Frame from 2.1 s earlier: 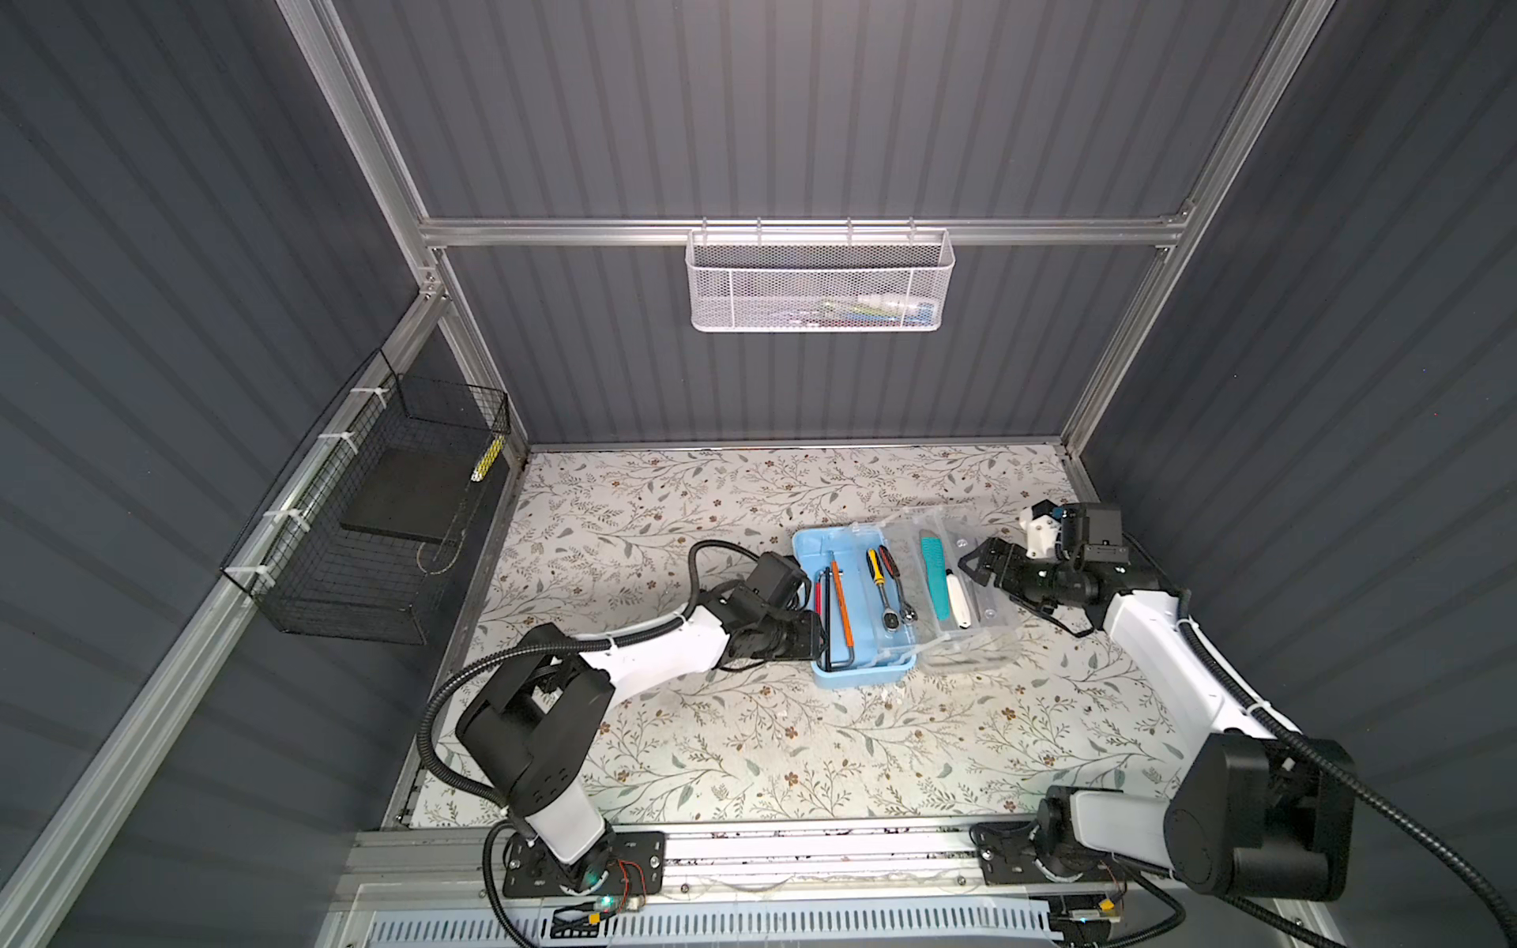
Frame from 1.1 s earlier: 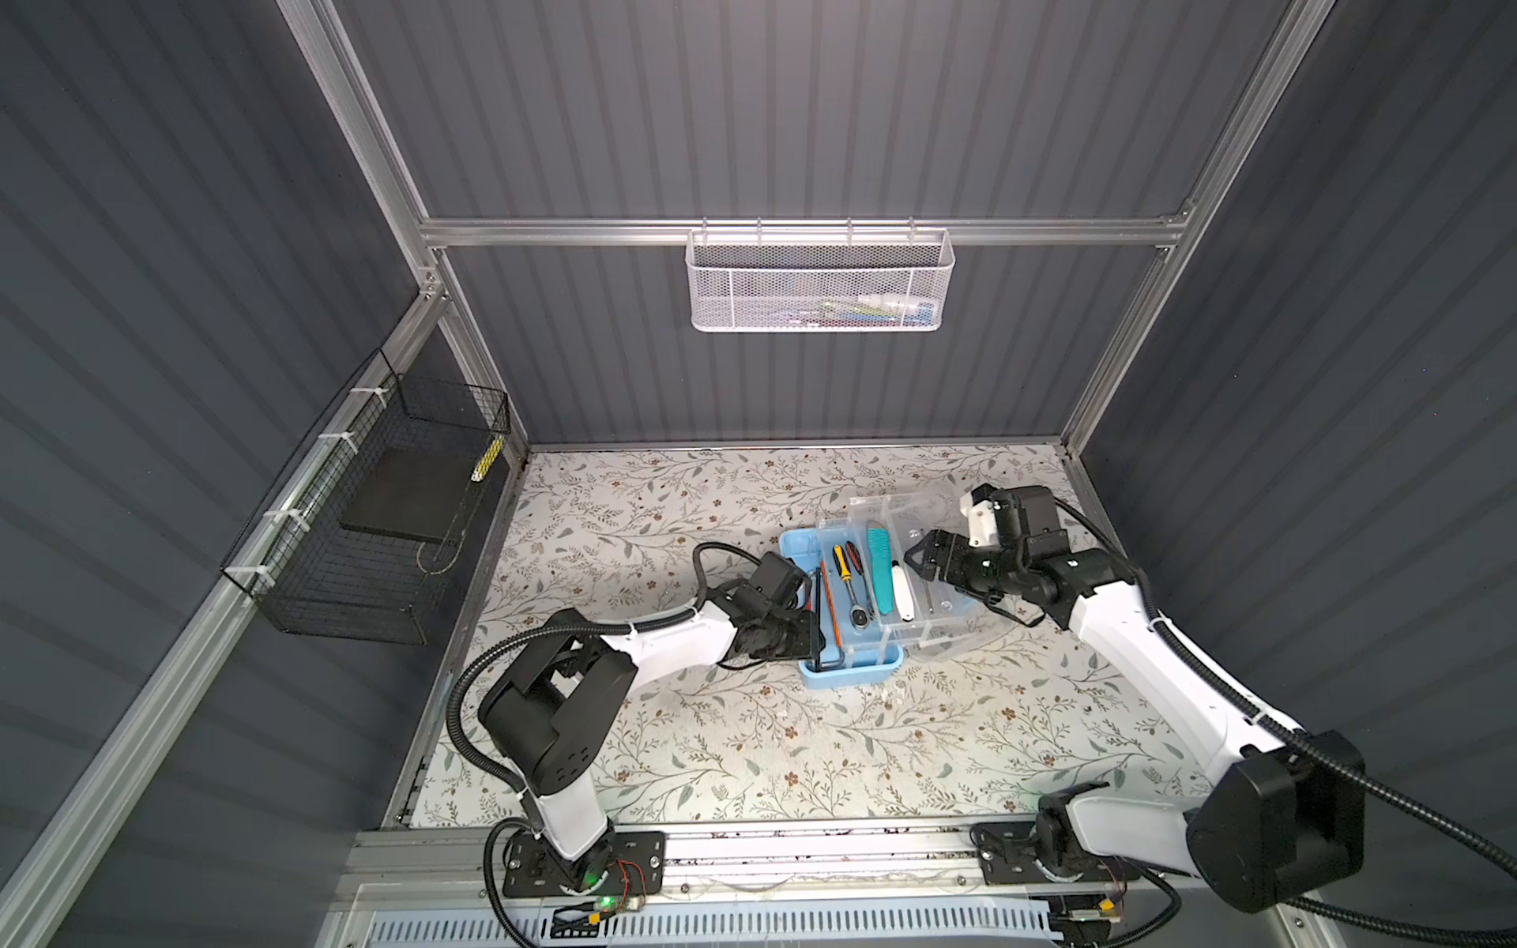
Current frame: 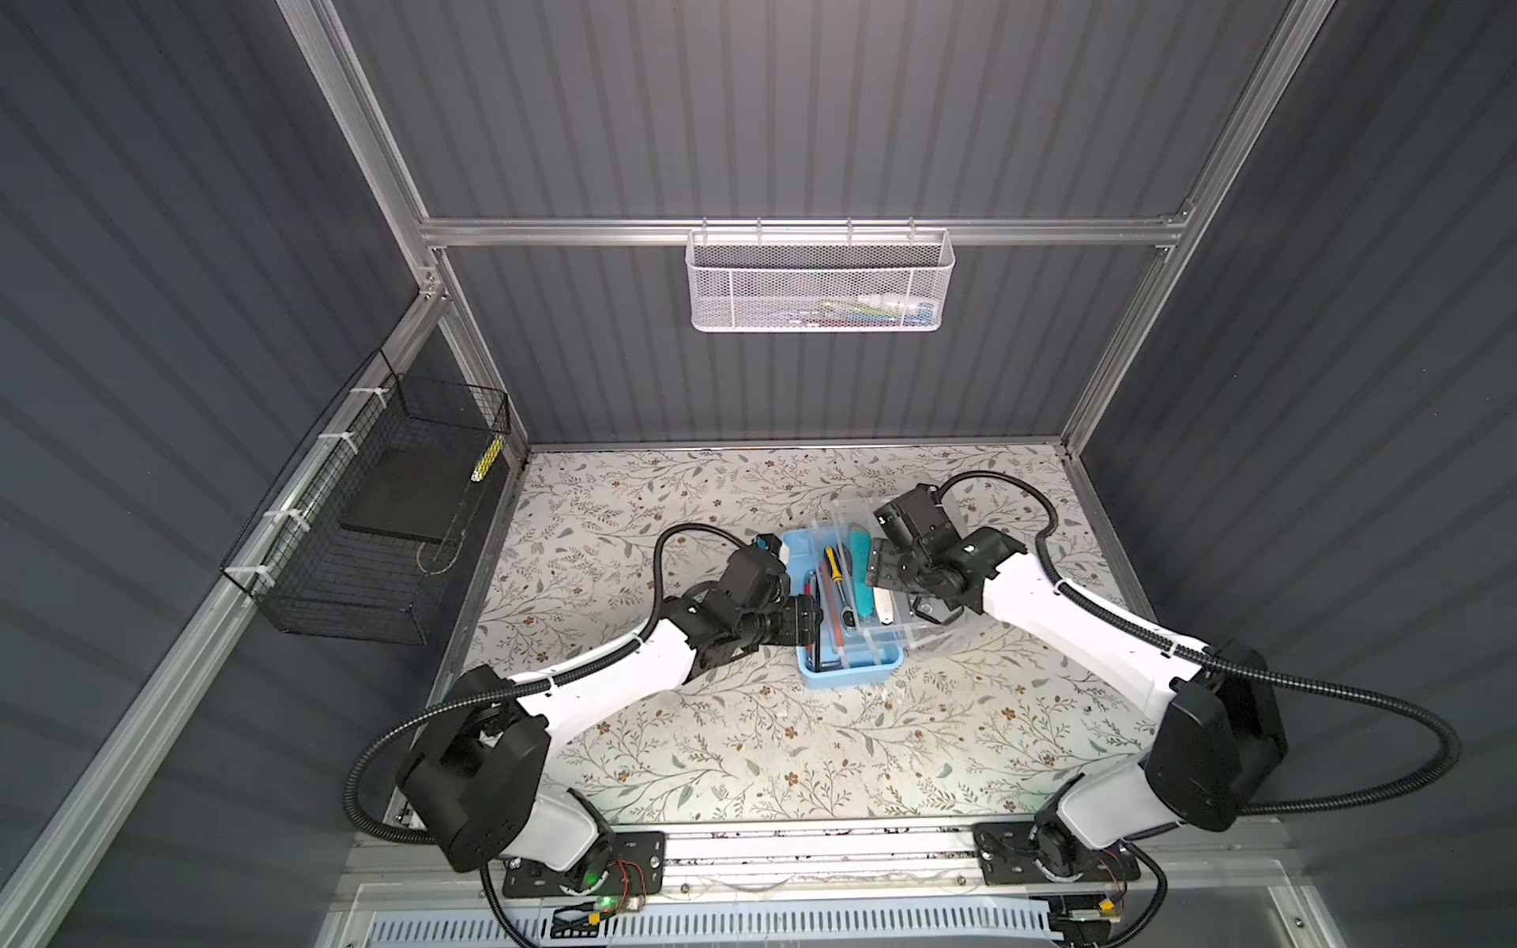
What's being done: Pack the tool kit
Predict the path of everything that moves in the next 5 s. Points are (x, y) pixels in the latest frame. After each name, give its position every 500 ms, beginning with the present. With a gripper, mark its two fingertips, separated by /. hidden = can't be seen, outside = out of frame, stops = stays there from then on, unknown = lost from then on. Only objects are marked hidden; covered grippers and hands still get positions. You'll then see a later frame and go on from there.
robot's left gripper: (781, 615)/(821, 617) (779, 623)/(821, 625) (783, 610)/(827, 611) (793, 617)/(830, 618) (793, 618)/(829, 619) (776, 623)/(817, 624) (749, 616)/(796, 617) (750, 634)/(795, 637) (773, 627)/(815, 632) (764, 630)/(808, 642) (766, 630)/(814, 657)
robot's right gripper: (872, 560)/(921, 568) (867, 560)/(917, 566) (863, 559)/(914, 566) (856, 558)/(909, 564) (823, 523)/(884, 526) (873, 542)/(935, 545) (857, 565)/(913, 565) (864, 572)/(916, 572) stops

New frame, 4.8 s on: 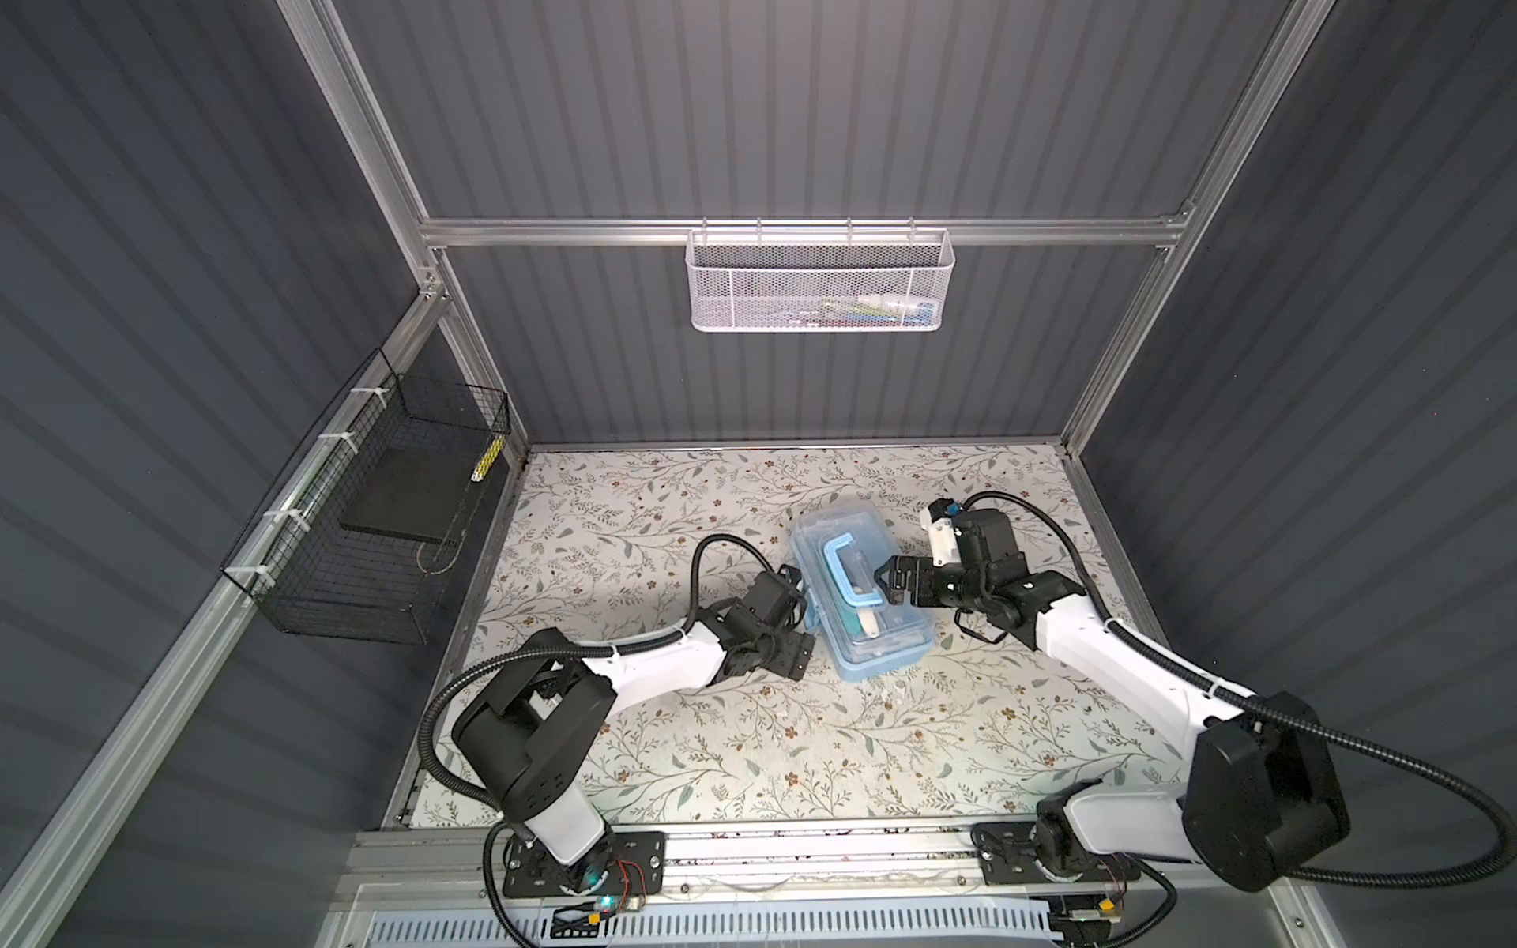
blue toolbox with clear lid: (863, 590) (863, 590) (863, 590) (863, 590) (863, 590) (863, 590) (865, 590) (872, 590) (882, 590) stops
robot's left gripper: (761, 632)/(807, 652) (769, 624)/(818, 652) (767, 610)/(817, 634) (749, 605)/(801, 623) (738, 591)/(793, 605) (744, 577)/(801, 590) (750, 578)/(805, 591) (763, 579)/(817, 592) (776, 583)/(827, 596) (780, 585)/(831, 599) (805, 595)/(856, 612)
robot's right gripper: (877, 572)/(924, 571) (870, 559)/(917, 560) (869, 565)/(916, 566) (870, 565)/(917, 566) (870, 565)/(917, 565) (870, 564)/(918, 565) (892, 556)/(919, 557) (858, 552)/(866, 552) (848, 566)/(865, 567) (857, 574)/(868, 573) (871, 585)/(884, 583)

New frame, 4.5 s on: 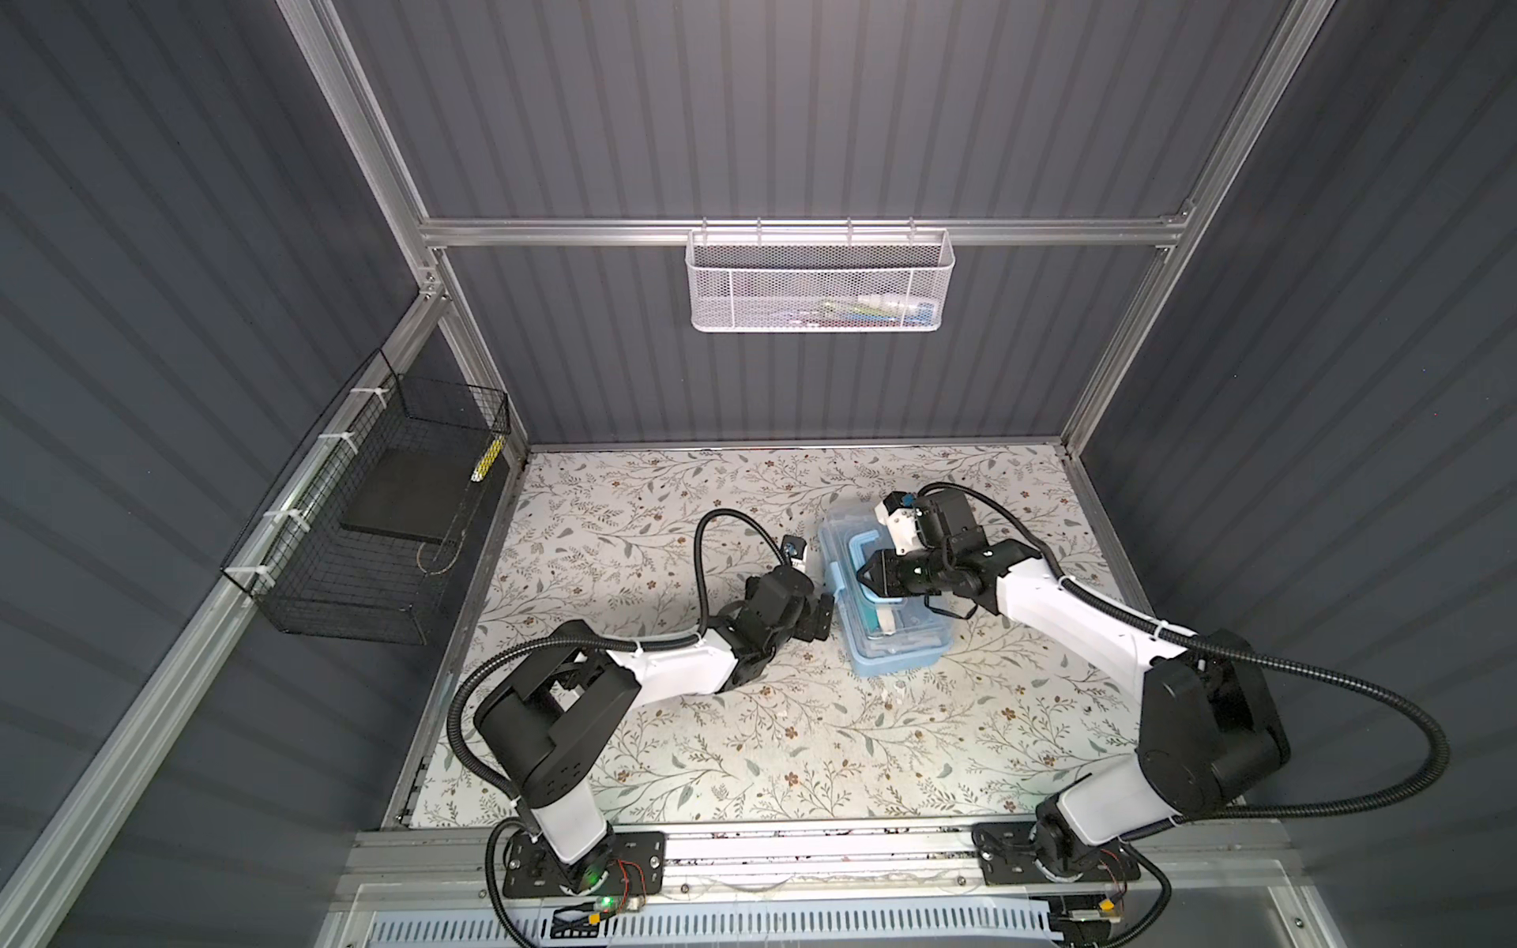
robot's left gripper: (780, 585)/(831, 599) (805, 595)/(856, 612) (807, 591)/(859, 612) (798, 613)/(846, 641) (804, 624)/(847, 654) (808, 611)/(853, 638) (796, 594)/(843, 615) (779, 582)/(830, 600) (774, 578)/(825, 595) (782, 574)/(833, 592) (786, 571)/(837, 589)

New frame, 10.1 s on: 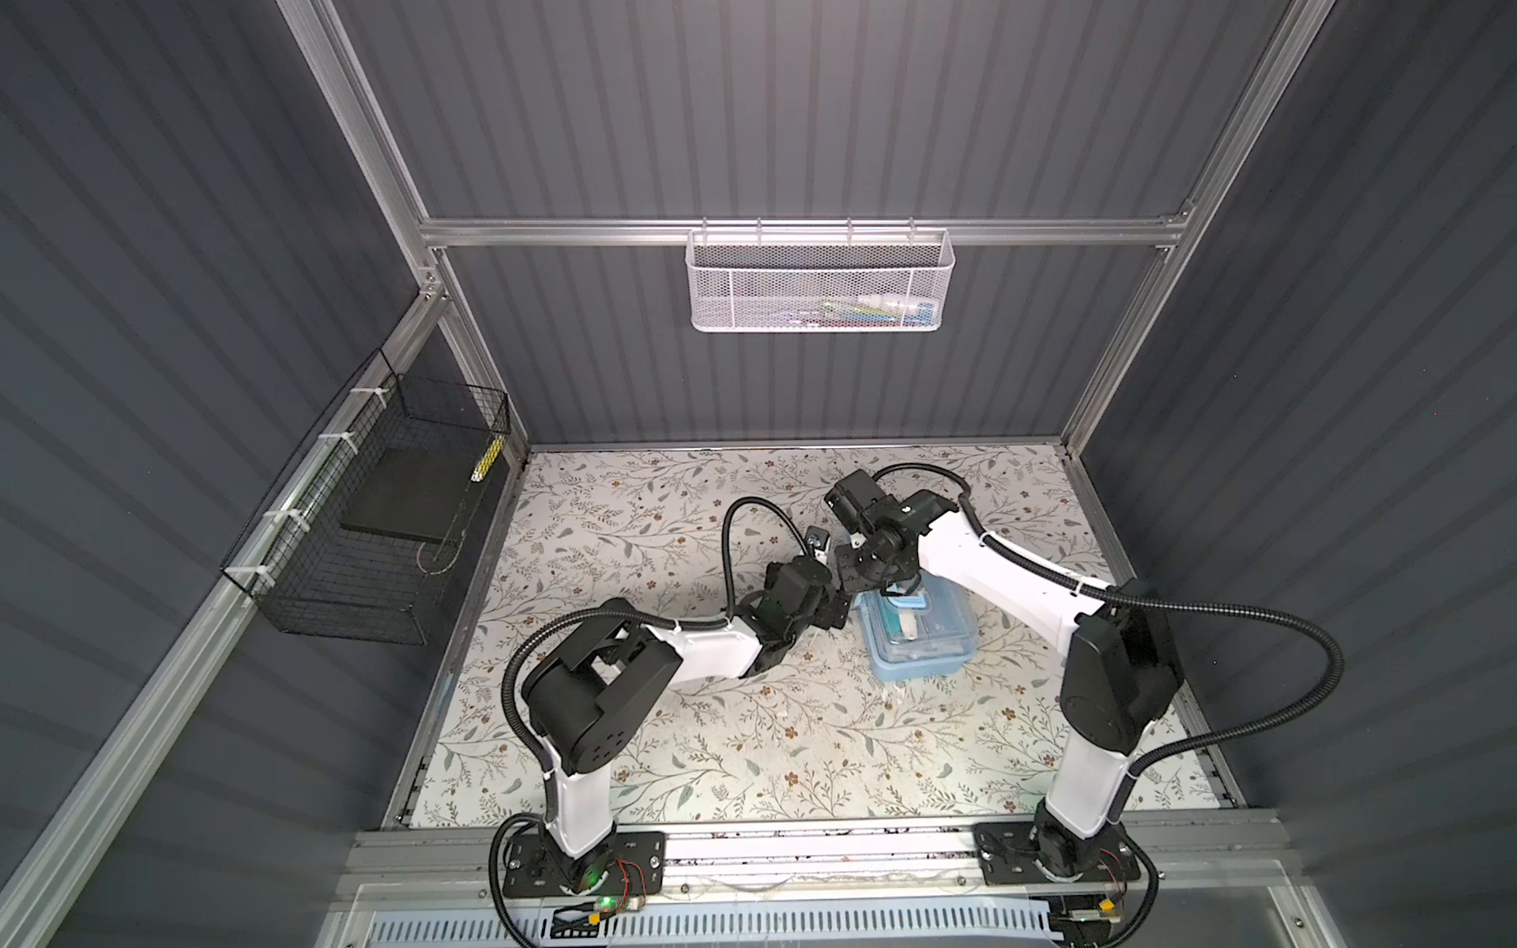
robot's left gripper: (798, 570)/(848, 587) (798, 573)/(847, 590) (798, 574)/(848, 591) (798, 574)/(847, 591) (797, 575)/(847, 592) (793, 581)/(843, 599) (797, 581)/(847, 598) (800, 578)/(850, 595) (806, 580)/(854, 597) (809, 592)/(857, 610) (820, 610)/(868, 633)
robot's right gripper: (859, 574)/(859, 574) (859, 574)/(859, 574) (859, 573)/(859, 573) (857, 574)/(857, 574) (856, 574)/(856, 574) (853, 584)/(854, 584) (853, 586)/(854, 586) (867, 570)/(875, 569) (878, 568)/(896, 569) (865, 566)/(886, 567) (854, 570)/(875, 570)

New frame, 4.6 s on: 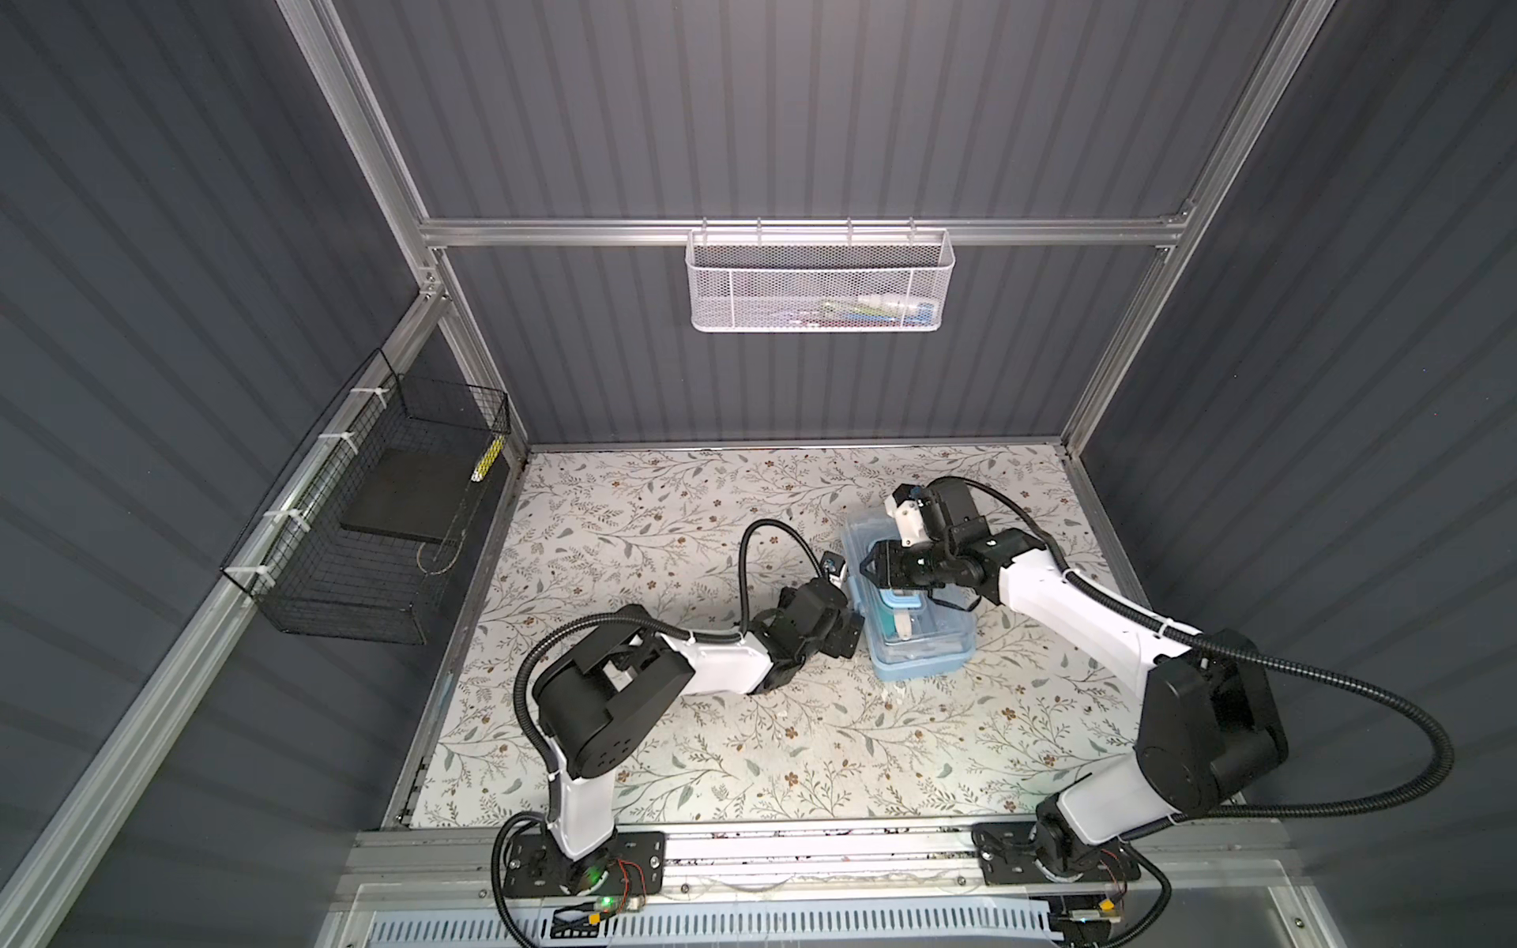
robot's left gripper: (811, 599)/(859, 618) (820, 611)/(868, 634) (818, 605)/(866, 636) (809, 613)/(853, 650) (812, 624)/(844, 654) (826, 613)/(857, 642) (830, 601)/(857, 627) stops

